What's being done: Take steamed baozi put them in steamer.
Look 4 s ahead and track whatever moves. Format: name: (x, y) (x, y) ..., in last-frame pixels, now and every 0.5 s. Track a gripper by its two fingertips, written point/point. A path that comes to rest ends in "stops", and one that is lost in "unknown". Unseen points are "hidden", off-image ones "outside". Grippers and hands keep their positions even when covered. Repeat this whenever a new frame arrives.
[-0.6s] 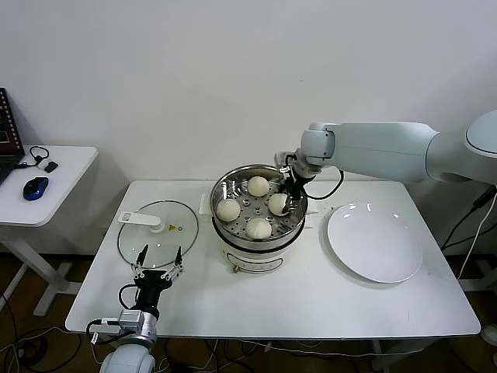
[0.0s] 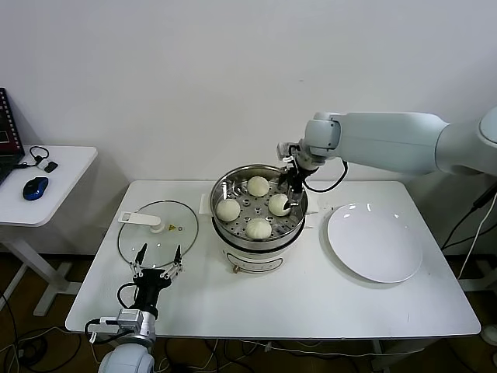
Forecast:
robot's left gripper: (147, 241)/(180, 242) (148, 238)/(181, 240) (150, 240)/(182, 243) (155, 245)/(187, 248) stops
robot's right gripper: (281, 187)/(285, 212) (284, 163)/(282, 190) (302, 140)/(288, 168) (317, 117)/(290, 142) (353, 166)/(319, 176) (370, 233)/(335, 235) (376, 241)/(340, 241) (375, 242)/(338, 242) (369, 244)/(333, 243)

